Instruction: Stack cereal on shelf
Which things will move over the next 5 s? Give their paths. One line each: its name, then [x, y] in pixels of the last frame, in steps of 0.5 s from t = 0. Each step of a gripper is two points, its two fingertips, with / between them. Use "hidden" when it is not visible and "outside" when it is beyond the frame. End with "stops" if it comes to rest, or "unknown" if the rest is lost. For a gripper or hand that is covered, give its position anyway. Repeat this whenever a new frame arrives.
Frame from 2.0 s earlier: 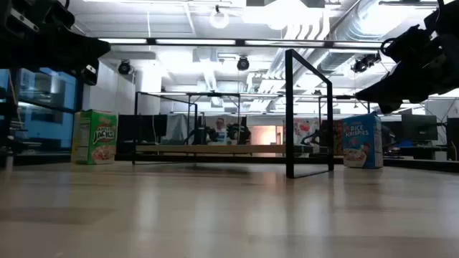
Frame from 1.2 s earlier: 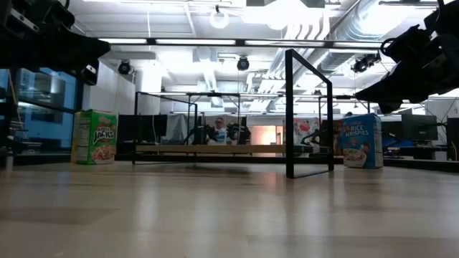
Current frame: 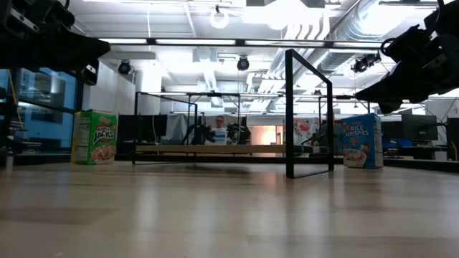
robot's right gripper: [356, 97]/[356, 97] [356, 97]/[356, 97] [356, 97]/[356, 97] [356, 97]/[356, 97] [356, 98]/[356, 98] [350, 64]/[350, 64] [335, 27]/[336, 31] [337, 89]/[354, 89] [342, 119]/[359, 116] [351, 138]/[365, 133] [359, 135]/[365, 133]

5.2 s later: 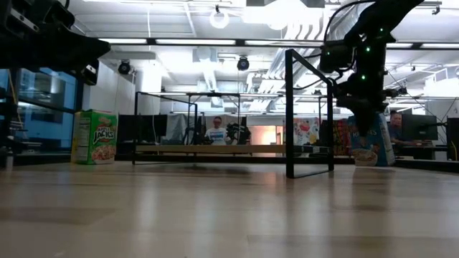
blue Rice Krispies cereal box: [371, 139] [313, 75] [292, 72] [288, 90] [289, 102] [292, 113] stops
robot's right gripper: [363, 132]/[367, 131] [305, 67]/[309, 69] [290, 59]/[293, 62] [286, 87]/[289, 88] [288, 95]/[292, 96] [288, 108]/[291, 109] [287, 110]/[291, 111] [286, 109]/[293, 111] [288, 100]/[297, 104] [303, 50]/[311, 58] [339, 61]/[345, 66]

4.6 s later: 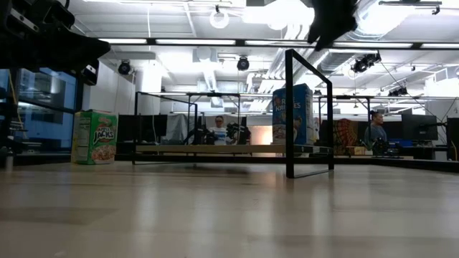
robot's left gripper: [109, 48]/[109, 48] [109, 48]/[109, 48] [109, 44]/[109, 44] [109, 6]/[109, 6] [125, 58]/[125, 58] [124, 68]/[126, 67] [100, 97]/[115, 96] [95, 110]/[111, 112] [96, 118]/[112, 121] [106, 116]/[121, 117] [110, 110]/[125, 110]
robot's right gripper: [309, 43]/[317, 50] [341, 52]/[345, 61] [327, 8]/[326, 21] [325, 8]/[325, 20] [325, 10]/[325, 22] [325, 16]/[325, 27] [325, 16]/[325, 27] [325, 17]/[325, 28] stops

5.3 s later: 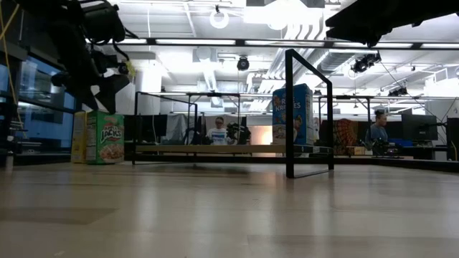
green Apple Jacks cereal box: [105, 138] [106, 138] [107, 138] [106, 138] [107, 127] [132, 104] [156, 97] [170, 106] [183, 115] [187, 118] [189, 120]
robot's left gripper: [97, 110]/[113, 113] [98, 116]/[114, 118] [102, 121]/[117, 123] [100, 129]/[112, 131] [99, 122]/[107, 121] [109, 108]/[115, 103] [169, 81]/[172, 77] [195, 102]/[193, 102] [187, 107]/[185, 107] [187, 115]/[186, 116] [186, 112]/[184, 115]

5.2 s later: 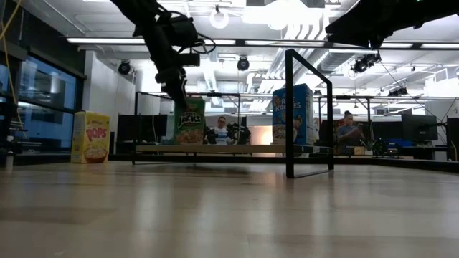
robot's left gripper: [186, 106]/[185, 108] [192, 90]/[194, 89] [204, 81]/[204, 81] [197, 101]/[197, 101] [205, 109]/[205, 109] [204, 103]/[204, 103] [206, 101]/[206, 101] [208, 89]/[208, 89] [180, 83]/[180, 83] [182, 108]/[182, 108] [175, 128]/[175, 128]
robot's right gripper: [325, 30]/[328, 39] [325, 30]/[328, 39] [325, 30]/[328, 39] [326, 30]/[328, 39] [326, 31]/[328, 39] [326, 31]/[328, 40] [326, 32]/[328, 40] [326, 32]/[328, 40] [322, 40]/[325, 47] stops

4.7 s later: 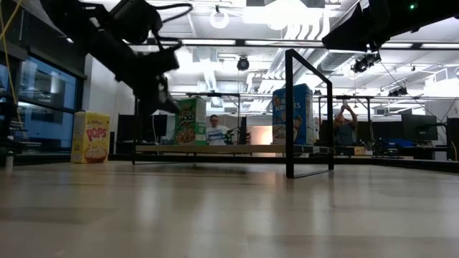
green Apple Jacks cereal box: [191, 121] [191, 121] [191, 121] [191, 121] [191, 121] [196, 121] [198, 121] [200, 122] stops
robot's left gripper: [179, 113]/[179, 113] [180, 127]/[180, 127] [178, 135]/[178, 135] [182, 136]/[182, 136] [183, 134]/[183, 134] [189, 145]/[189, 145] [185, 145]/[185, 145] [183, 144]/[183, 144] [191, 131]/[191, 131] stops

